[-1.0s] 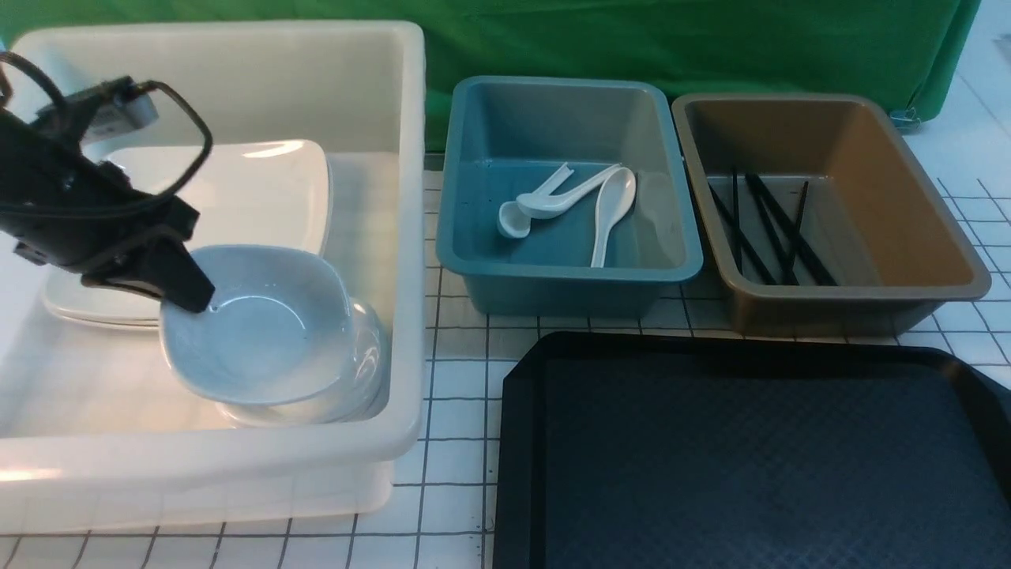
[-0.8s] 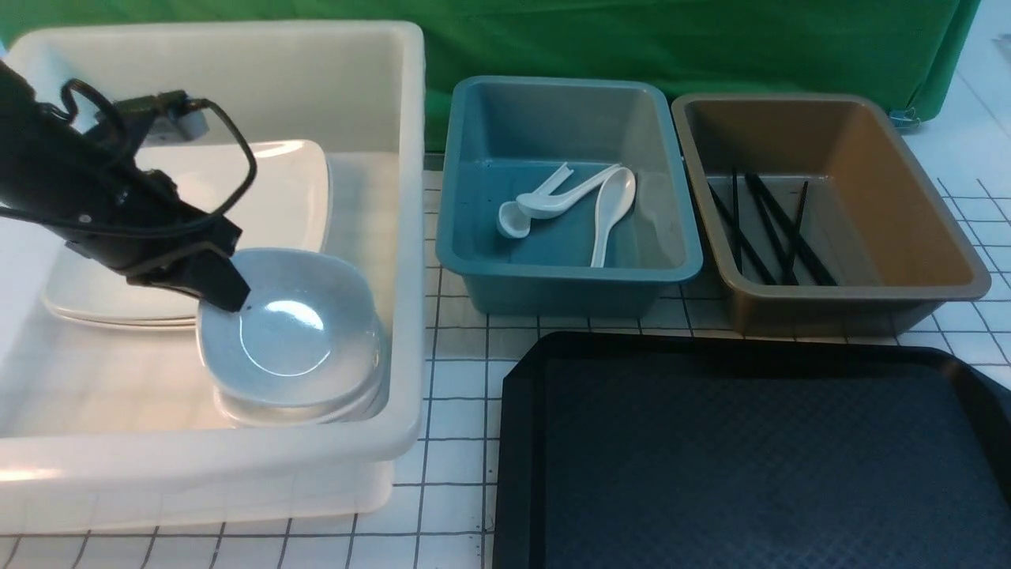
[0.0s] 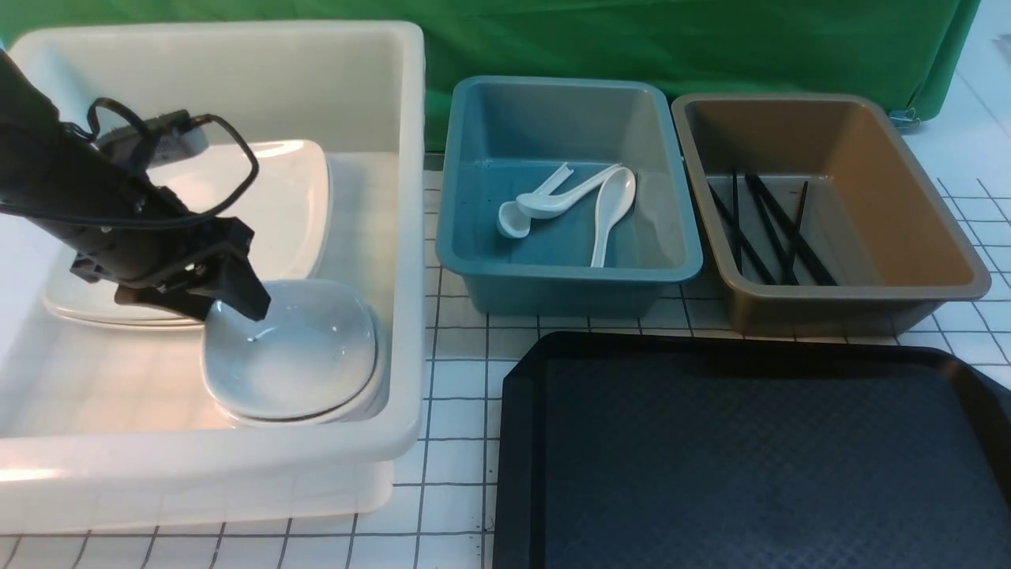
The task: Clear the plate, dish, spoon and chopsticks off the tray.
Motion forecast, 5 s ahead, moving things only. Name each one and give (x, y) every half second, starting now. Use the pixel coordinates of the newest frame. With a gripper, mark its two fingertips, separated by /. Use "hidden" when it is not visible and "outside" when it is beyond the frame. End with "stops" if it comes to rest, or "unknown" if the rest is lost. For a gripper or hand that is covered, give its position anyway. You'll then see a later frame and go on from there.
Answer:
robot's left gripper: (219, 310)/(263, 304) (176, 252)/(191, 252) (143, 190)/(143, 190) (141, 191)/(141, 191) (142, 204)/(142, 204) (115, 215)/(116, 215) (5, 212)/(6, 212) outside outside outside outside

